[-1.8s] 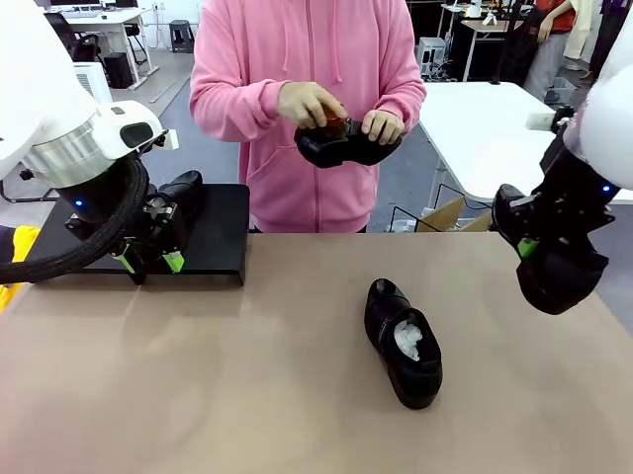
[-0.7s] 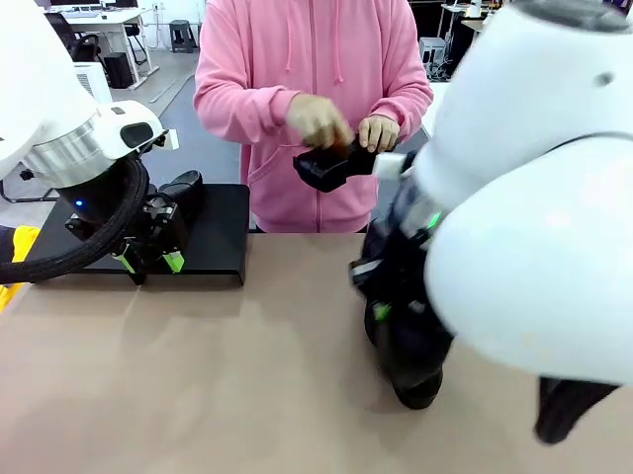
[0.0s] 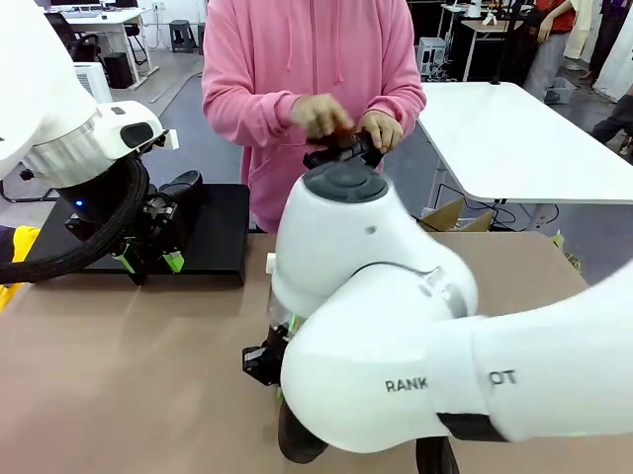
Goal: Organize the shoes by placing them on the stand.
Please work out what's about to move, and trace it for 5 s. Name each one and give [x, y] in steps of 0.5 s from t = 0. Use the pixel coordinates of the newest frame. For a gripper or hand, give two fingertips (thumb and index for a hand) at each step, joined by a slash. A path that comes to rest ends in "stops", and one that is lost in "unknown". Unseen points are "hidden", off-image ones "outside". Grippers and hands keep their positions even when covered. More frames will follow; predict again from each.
black leather shoe: [302, 380] [298, 393] [298, 393] [298, 393] [298, 393] [298, 393] [298, 393] [298, 393] [298, 393] [298, 393] [294, 386]
black leather shoe: [343, 158] [340, 161] [346, 158] [348, 144] [351, 131] [369, 118] [384, 111] [381, 101] [376, 93] [393, 97] [396, 111]
brown wooden shoe brush: [334, 135] [333, 154] [318, 158] [312, 141] [317, 126] [337, 117] [349, 105] [345, 98] [346, 82] [347, 93] [343, 104]
hand on the left: [338, 122]/[351, 127] [334, 142]/[345, 152] [324, 148]/[335, 156] [316, 128]/[325, 143] [320, 106]/[317, 127] [341, 104]/[334, 127] [357, 89]/[346, 109] [359, 76]/[347, 94] [361, 55]/[347, 75] [359, 69]/[347, 87] [357, 80]/[344, 98]
hand on the right: [362, 133]/[378, 146] [362, 136]/[370, 147] [363, 137]/[365, 147] [367, 130]/[372, 142] [370, 125]/[373, 150] [387, 116]/[381, 137] [395, 121]/[373, 145] [396, 120]/[366, 138] [391, 113]/[358, 122] [398, 116]/[360, 115] [390, 120]/[361, 125]
robot's left gripper: [177, 266]/[138, 265] [177, 266]/[138, 265] [176, 266]/[138, 265] [176, 266]/[138, 265] [176, 266]/[138, 265] [177, 267]/[139, 267] [215, 333]/[168, 336] [283, 367]/[236, 370] [291, 392]/[250, 385] [289, 407]/[250, 402] [279, 411]/[269, 409]
robot's right gripper: [287, 389]/[283, 389] [290, 397]/[269, 396] [291, 378]/[240, 372] [304, 380]/[240, 372] [299, 380]/[236, 371] [366, 363]/[302, 360] [534, 319]/[467, 294] [564, 323]/[494, 296] [557, 322]/[487, 296] stops

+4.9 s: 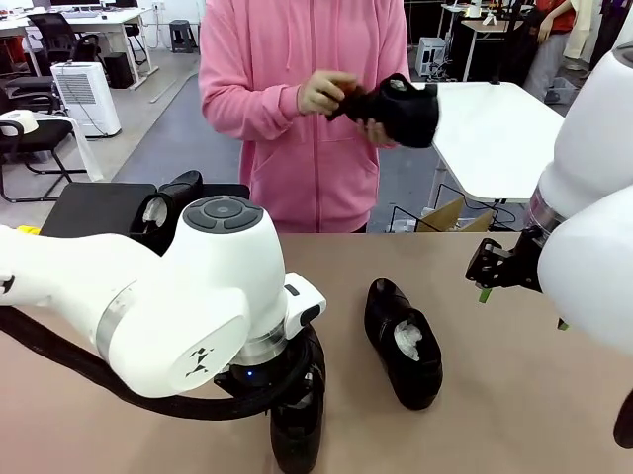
black leather shoe: [298, 393] [281, 357] [223, 289] [201, 235] [203, 199] [217, 207] [213, 213] [215, 220] stops
black leather shoe: [396, 111] [397, 112] [385, 111] [397, 112] [390, 126] [381, 126] [399, 124] [417, 115] [413, 110] [397, 128] [379, 161]
brown wooden shoe brush: [343, 103] [342, 108] [356, 87] [346, 114] [354, 113] [369, 97] [365, 110] [365, 113] [362, 111] [330, 120] [280, 140]
hand on the left: [356, 78]/[343, 97] [360, 87]/[347, 102] [371, 64]/[356, 82] [367, 93]/[352, 106] [378, 92]/[365, 102] [392, 73]/[378, 85] [385, 86]/[375, 98] [364, 94]/[370, 109] [360, 94]/[368, 111] [329, 106]/[338, 124] [279, 128]/[284, 150]
hand on the right: [389, 119]/[359, 122] [397, 122]/[370, 135] [391, 120]/[362, 138] [411, 120]/[383, 143] [423, 127]/[389, 155] [416, 128]/[380, 153] [428, 133]/[389, 149] [427, 131]/[393, 136] [427, 130]/[394, 136] [413, 138]/[389, 143] [390, 144]/[382, 156]
robot's left gripper: [282, 412]/[266, 410] [283, 408]/[280, 408] [202, 310]/[200, 310] [181, 248]/[179, 248] [186, 218]/[185, 219] [200, 223]/[198, 223] [195, 226]/[193, 226] [202, 225]/[183, 227] [199, 220]/[179, 223] [200, 223]/[181, 226] [217, 225]/[197, 229]

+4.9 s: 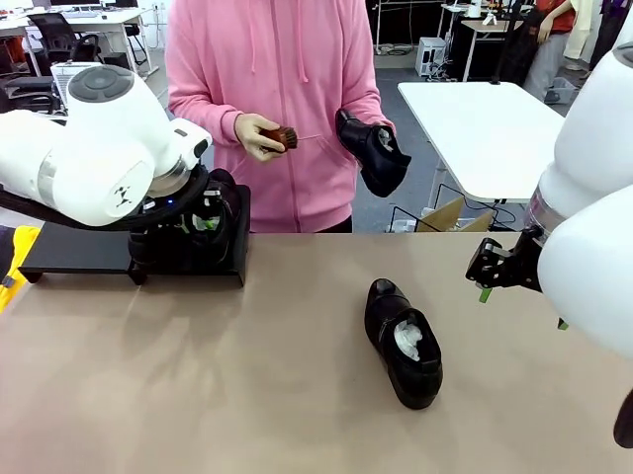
black leather shoe: [373, 152] [403, 198] [433, 244] [459, 293] [468, 335] [469, 340] stops
brown wooden shoe brush: [279, 139] [282, 145] [286, 151] [288, 156] [288, 159] [290, 158] [287, 157] [282, 160] [275, 159] [285, 159] [287, 156]
hand on the left: [278, 126]/[284, 149] [282, 133]/[286, 155] [286, 139]/[289, 162] [288, 145]/[289, 168] [287, 149]/[286, 173] [289, 148]/[290, 171] [286, 147]/[291, 170] [281, 151]/[288, 173] [269, 159]/[279, 179] [275, 167]/[293, 184] [276, 157]/[293, 179]
hand on the right: [386, 136]/[376, 148] [406, 176]/[408, 188] [427, 216]/[439, 229] [447, 256]/[467, 269] [462, 282]/[478, 297] [446, 261]/[461, 276] [392, 221]/[404, 232] [356, 215]/[361, 224] [367, 224]/[374, 233] [371, 227]/[378, 235] [373, 230]/[381, 237]
robot's left gripper: [208, 224]/[189, 227] [228, 251]/[204, 262] [188, 290]/[162, 302] stops
robot's right gripper: [557, 322]/[488, 295] [557, 322]/[488, 295] [558, 323]/[487, 297] [546, 332]/[468, 313] [524, 338]/[447, 324] [482, 320]/[416, 318] [454, 343]/[397, 348] [469, 343]/[414, 345] [459, 336]/[407, 335] [451, 333]/[410, 329] [448, 340]/[407, 336]

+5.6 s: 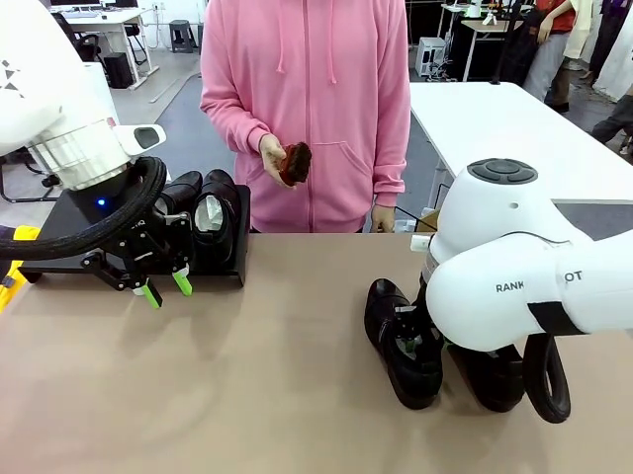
black leather shoe: [404, 343] [404, 343] [399, 328] [362, 342] [317, 362] [272, 383] stops
hand on the left: [285, 156]/[293, 188] [281, 157]/[298, 184] [283, 154]/[293, 185] [282, 155]/[291, 183] [280, 158]/[291, 180] [278, 161]/[291, 177] [277, 163]/[289, 179] stops
robot's left gripper: [187, 292]/[160, 303] [187, 292]/[160, 303] [187, 292]/[160, 303] [187, 293]/[160, 303] [187, 292]/[160, 303] [187, 292]/[160, 303] [187, 292]/[160, 303] [187, 292]/[160, 303] [187, 292]/[160, 303] [241, 314]/[212, 323] [317, 359]/[284, 369]
robot's right gripper: [440, 350]/[410, 347] [428, 353]/[423, 353] [423, 341]/[421, 341] [348, 336]/[345, 336] [297, 385]/[293, 384] [294, 396]/[286, 394] [311, 382]/[275, 373] [326, 379]/[270, 365] [326, 381]/[270, 367] [373, 355]/[318, 335] [426, 330]/[371, 303]

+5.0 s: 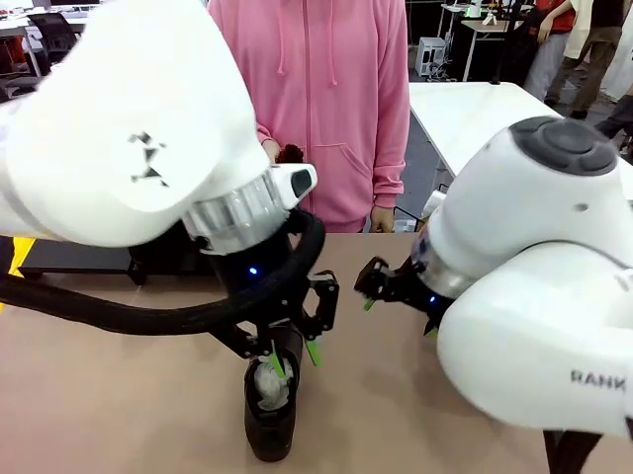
black leather shoe: [273, 383] [273, 383] [273, 383] [273, 383] [273, 383] [273, 383] [272, 381] [270, 378] [268, 375] [202, 343] [92, 278]
robot's left gripper: [317, 359]/[284, 369] [328, 371]/[301, 380] [324, 374]/[298, 381] [317, 373]/[291, 379] [320, 380]/[280, 386] [319, 384]/[276, 388] [321, 401]/[283, 402] [305, 402]/[298, 403] [301, 398]/[299, 398] [246, 369]/[243, 370] [111, 278]/[108, 279]
robot's right gripper: [426, 330]/[371, 303] [416, 342]/[361, 317] stops

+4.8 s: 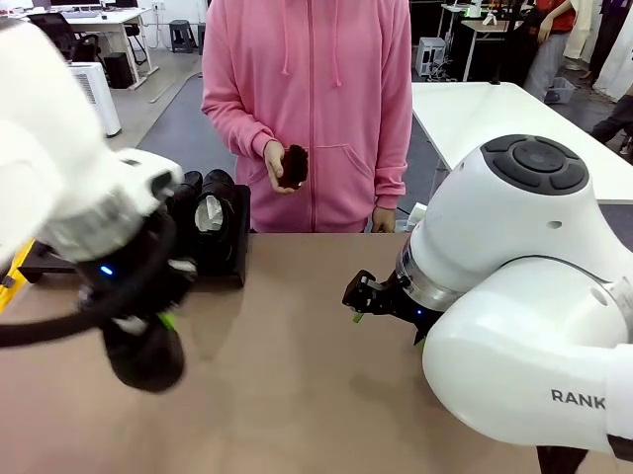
black leather shoe: [136, 312] [47, 239] [46, 213] [48, 208] [56, 189] [61, 189] [63, 201] [65, 207] [68, 210] stops
brown wooden shoe brush: [293, 167] [292, 167] [292, 166] [292, 166] [291, 166] [291, 166] [290, 165] [289, 164] [285, 161] [284, 158] [286, 154]
hand on the left: [281, 175]/[294, 191] [280, 175]/[292, 190] [279, 174]/[292, 190] [279, 174]/[292, 189] [279, 174]/[291, 189] [278, 174]/[291, 189] [277, 173]/[290, 189] [276, 172]/[289, 187] [271, 168]/[284, 185] [270, 165]/[283, 181] [273, 163]/[287, 178]
robot's left gripper: [165, 321]/[163, 321] [60, 239]/[58, 239] [64, 218]/[62, 219] [66, 216]/[64, 217] [69, 194]/[67, 193] [68, 203]/[66, 203] [71, 217]/[69, 216] [68, 219]/[66, 219] [76, 220]/[60, 216] [85, 216]/[43, 209] [90, 219]/[43, 211]

